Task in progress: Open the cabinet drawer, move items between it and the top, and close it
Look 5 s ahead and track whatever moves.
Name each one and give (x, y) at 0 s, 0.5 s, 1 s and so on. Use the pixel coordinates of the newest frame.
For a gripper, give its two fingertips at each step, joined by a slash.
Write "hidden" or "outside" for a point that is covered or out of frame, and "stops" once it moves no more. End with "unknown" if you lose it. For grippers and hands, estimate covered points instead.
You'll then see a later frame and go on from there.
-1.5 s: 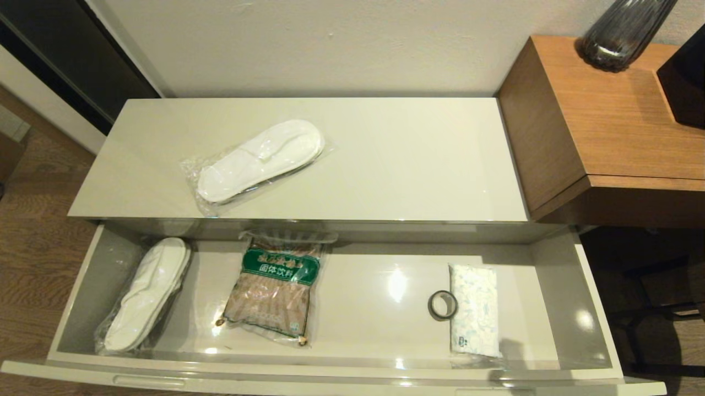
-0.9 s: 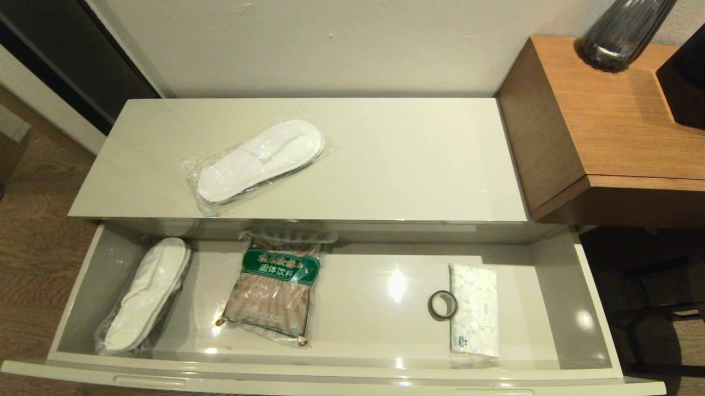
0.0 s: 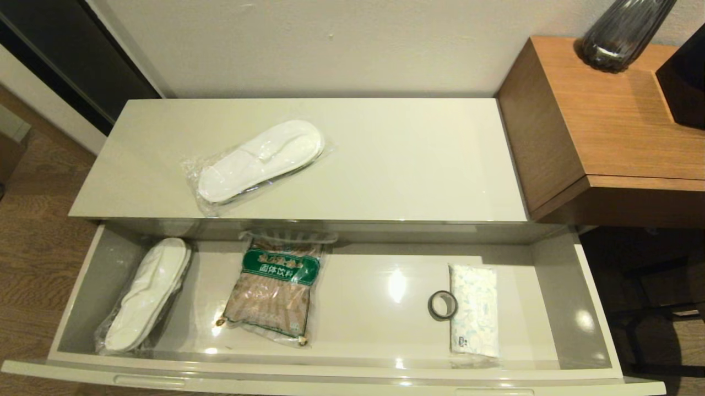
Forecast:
robot's left gripper: outside outside outside outside outside outside outside outside outside (19, 258)/(23, 258) (168, 197)/(170, 198)

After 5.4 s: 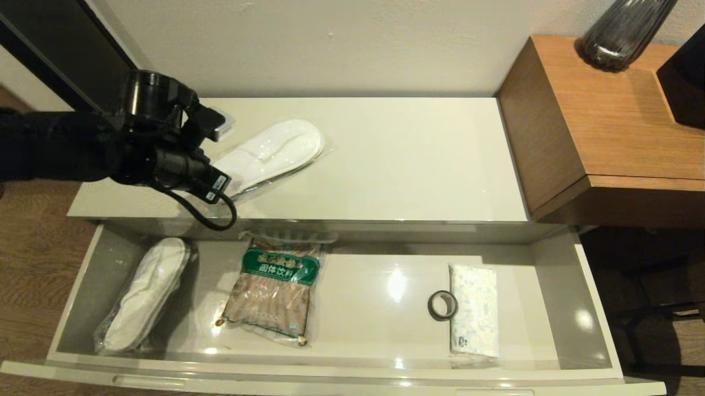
white slippers in plastic wrap: (260, 163) (260, 163) (260, 163) (260, 162) (259, 160) (257, 157) (257, 155) (250, 153) (229, 155) (181, 200) (169, 296)
robot's left gripper: (202, 172)/(223, 184) (220, 153)/(253, 177) (223, 148)/(261, 178) (231, 158)/(267, 191) (231, 156)/(267, 188) (222, 148)/(259, 179) (227, 161)/(249, 179) (236, 169)/(245, 176) (213, 170)/(219, 173) (145, 224)/(152, 229) (105, 342)/(110, 351)

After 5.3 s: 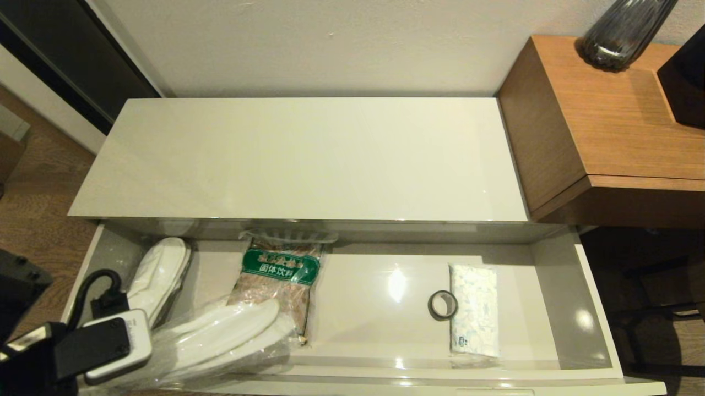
white slippers in plastic wrap: (182, 352) (216, 325) (250, 297) (282, 272) (280, 271) (282, 276) (283, 282) stops
robot's left gripper: (115, 377)/(117, 387) (195, 333)/(198, 340) (240, 304)/(242, 310) (259, 279)/(261, 283) (256, 278)/(261, 285) (242, 261)/(266, 287) (184, 254)/(221, 277) (141, 337)/(144, 337) outside outside outside

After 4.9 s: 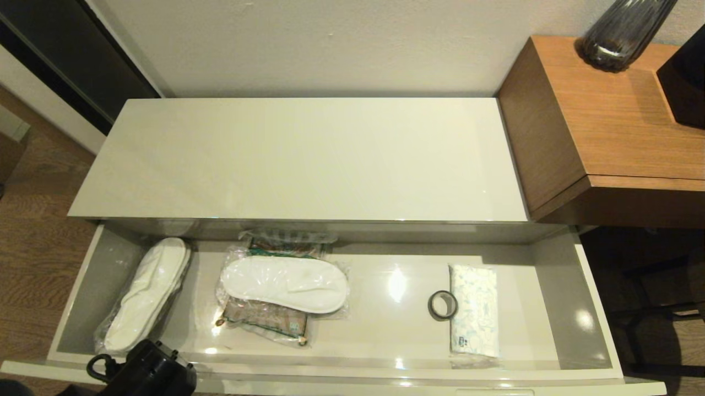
white slippers in plastic wrap: (284, 284) (284, 284) (286, 268) (289, 246) (291, 232) hidden hidden hidden hidden hidden hidden
glossy white cabinet drawer: (336, 310) (336, 310) (337, 297) (337, 276) (338, 254) (337, 239) stops
robot's left gripper: outside outside outside (207, 349)/(210, 348) (232, 259)/(233, 258) (205, 200)/(207, 200) (76, 238)/(79, 237) outside stops

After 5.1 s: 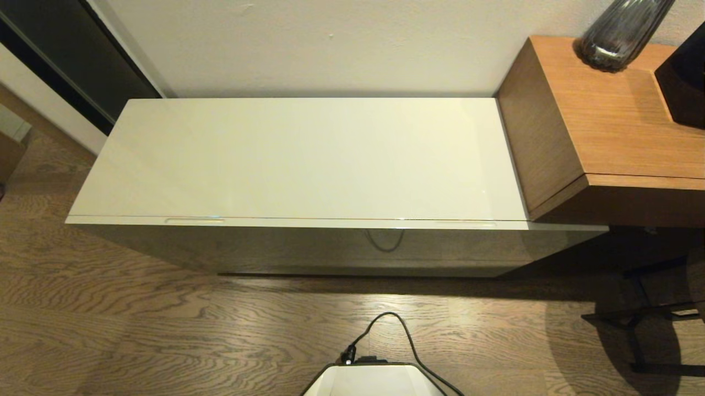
robot's left gripper: outside outside outside outside outside outside outside (76, 265)/(79, 264) (170, 218)/(172, 217) (194, 221)/(196, 220) (200, 221)/(202, 221)

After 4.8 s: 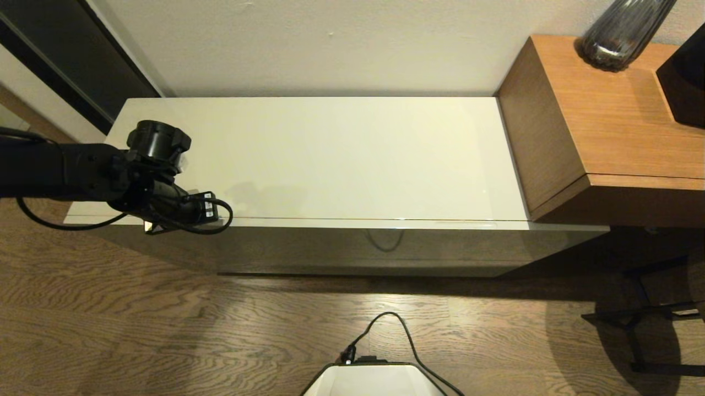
robot's left gripper: (199, 220)/(201, 220) (202, 220)/(204, 220) (203, 227)/(205, 226) (197, 277)/(199, 276) (192, 287)/(195, 286) (204, 240)/(206, 239) (208, 232)/(210, 232) (204, 227)/(206, 227) (204, 217)/(206, 217) (209, 222)/(211, 221) (209, 242)/(211, 241)

